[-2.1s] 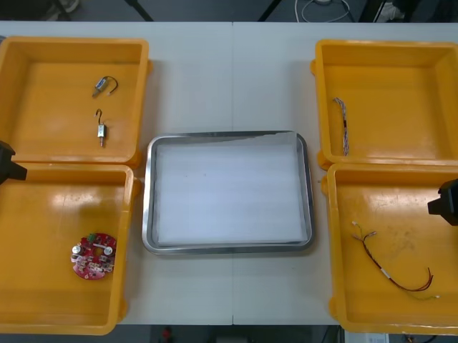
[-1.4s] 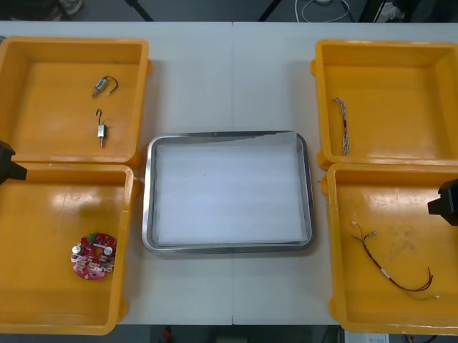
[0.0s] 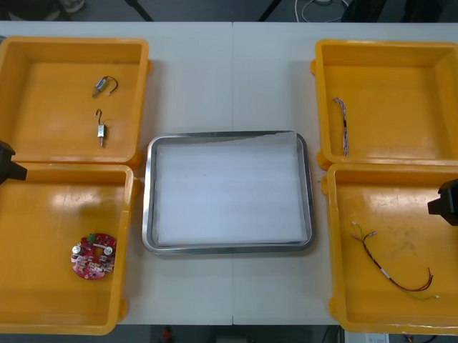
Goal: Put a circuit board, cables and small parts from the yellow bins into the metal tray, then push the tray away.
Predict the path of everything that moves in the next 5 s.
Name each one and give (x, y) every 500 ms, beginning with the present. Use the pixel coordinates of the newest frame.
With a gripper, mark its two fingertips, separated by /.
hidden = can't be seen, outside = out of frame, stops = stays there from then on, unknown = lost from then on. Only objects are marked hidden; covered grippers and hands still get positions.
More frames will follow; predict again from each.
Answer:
robot's left gripper: (25, 176)/outside (25, 176)/outside (25, 176)/outside (25, 176)/outside (25, 176)/outside (26, 178)/outside (29, 199)/(2, 198) (56, 223)/(31, 221) (74, 240)/(51, 237) (83, 244)/(60, 240) (90, 247)/(68, 243)
robot's right gripper: (429, 210)/(457, 211) (429, 210)/(457, 211) (429, 210)/(457, 211) (429, 210)/(457, 211) (429, 210)/(457, 211) (429, 210)/(457, 211) (430, 226)/outside (421, 257)/(449, 255) (411, 266)/(436, 258) (384, 272)/(406, 264) (377, 276)/(397, 268)

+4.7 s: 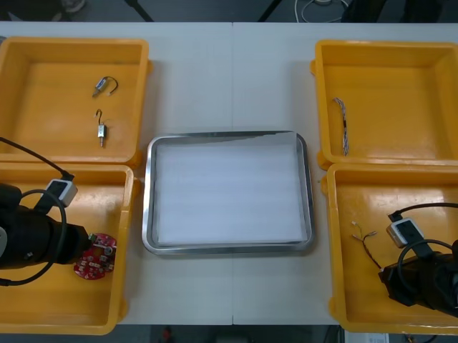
red round circuit board: (94, 256) (94, 256) (94, 256) (94, 256) (82, 258) (60, 232) (107, 220) (147, 211) (161, 213) (174, 215) (185, 217)
red and black cable: (393, 268) (393, 268) (396, 268) (409, 264) (432, 252) (449, 218) (440, 207) (433, 199) (432, 200) (430, 201) (422, 200)
robot's left gripper: (88, 244)/(66, 241) (91, 249)/(69, 245) (93, 250)/(71, 247) (85, 251)/(78, 250) (70, 252)/(63, 252) (48, 226)/(40, 226) (93, 192)/(85, 192) (138, 203)/(131, 201) (168, 211)/(161, 209) (174, 212)/(167, 209) (182, 213)/(161, 207)
robot's right gripper: (381, 276)/(402, 268) (376, 277)/(397, 268) (386, 276)/(387, 275) (396, 279)/(396, 278) (427, 261)/(427, 261) (450, 230)/(451, 230) (444, 216)/(445, 215) (431, 210)/(432, 209) stops

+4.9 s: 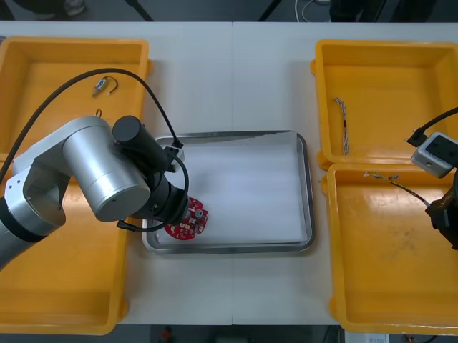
red and black cable: (429, 202) (394, 194) (359, 186) (301, 182) (263, 186) (255, 200) (254, 209) stops
small solenoid with black wire: (104, 86) hidden hidden hidden (104, 86) (104, 86) (104, 86) (104, 86) (104, 86) (102, 88) (91, 86)
robot's left gripper: (181, 214)/(160, 207) (175, 204)/(152, 199) (142, 160)/(117, 161) (102, 119)/(78, 118) (92, 92)/(70, 92) (96, 82)/(76, 78) (107, 79)/(88, 76) (111, 86)/(92, 83) (110, 87)/(96, 85) (107, 90)/(101, 89) (90, 83)/(84, 82)
robot's right gripper: (429, 212)/(429, 212) (417, 206)/(417, 205) (359, 198)/(360, 197) (290, 185)/(290, 184) (268, 194)/(268, 193) (258, 207)/(258, 206) (263, 220)/(262, 214) (260, 225)/(257, 201) (269, 190)/(270, 163) (294, 154)/(303, 127) (349, 125)/(366, 103)

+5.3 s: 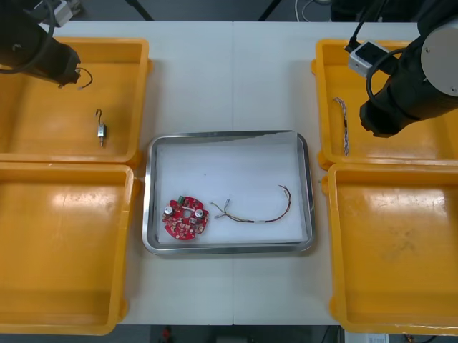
small solenoid with black wire: (74, 78) (93, 91) (145, 130) (175, 158) (179, 169) (181, 174) stops
grey wire bundle: (343, 126) (343, 126) (343, 126) (343, 126) (343, 126) (343, 126) (343, 126) (343, 126) (348, 126) (356, 125) (350, 115)
robot's left gripper: (77, 80)/(70, 78) (95, 94)/(87, 93) (139, 133)/(131, 133) (175, 165)/(168, 164) (183, 173)/(171, 171) (184, 173)/(162, 170) (149, 123)/(124, 126) (97, 112)/(72, 112) (97, 111)/(75, 114) (104, 124)/(83, 127) (109, 134)/(89, 137)
robot's right gripper: (365, 126)/(385, 109) (368, 122)/(394, 117) (365, 130)/(390, 129) (356, 119)/(380, 120) (343, 122)/(364, 126) (342, 122)/(363, 127) (343, 126)/(363, 131) (337, 127)/(357, 133) (343, 132)/(352, 134) (357, 133)/(357, 133) (356, 114)/(357, 114)

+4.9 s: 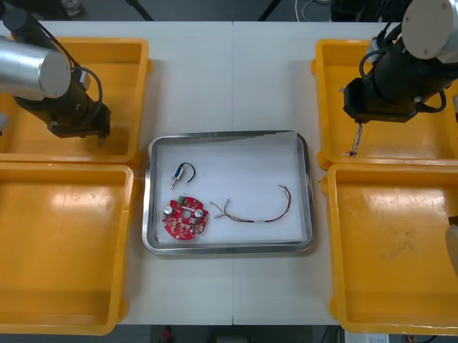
small solenoid with black wire: (101, 129) (101, 129) (97, 127) (85, 116) (77, 111) (80, 108) (88, 104) (96, 101) (149, 126) (188, 157) (198, 170)
grey wire bundle: (354, 119) (335, 98) (295, 139) (267, 152) (257, 165) (257, 171) stops
robot's left gripper: (108, 132)/(87, 135) (107, 133)/(97, 134) (102, 131)/(96, 132) (91, 120)/(84, 121) (83, 117)/(76, 118) (85, 111)/(78, 111) (86, 105)/(78, 105) (101, 106)/(94, 106) (153, 133)/(146, 132) (200, 166)/(194, 166) (203, 176)/(197, 176)
robot's right gripper: (358, 122)/(358, 122) (339, 97)/(339, 97) (297, 136)/(297, 135) (252, 147)/(253, 147) (259, 160)/(259, 159) (254, 176)/(255, 153) (268, 180)/(269, 156) (295, 164)/(311, 142) (337, 169)/(360, 155) (395, 186)/(421, 179) (419, 211)/(448, 209)

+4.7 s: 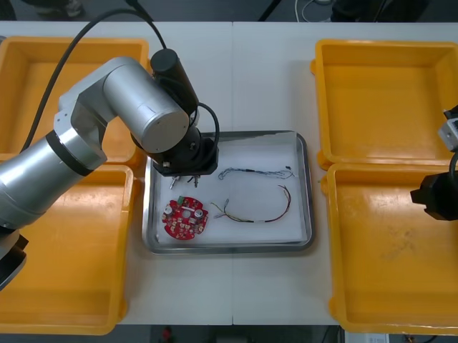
robot's left gripper: (202, 172)/(196, 173) (211, 176)/(191, 176) (202, 167)/(179, 168) (163, 141)/(139, 137) (87, 147)/(63, 145) (39, 169)/(13, 167) (24, 188)/outside stops
robot's right gripper: (413, 198)/(441, 193) (420, 215)/(447, 214) (425, 220)/(454, 221) (423, 221)/(451, 222) (398, 205)/(422, 198) (325, 207)/(341, 187) (269, 230)/(276, 203) (229, 249)/(229, 222) (231, 269)/(229, 243) (233, 263)/(230, 239) (233, 253)/(233, 245)

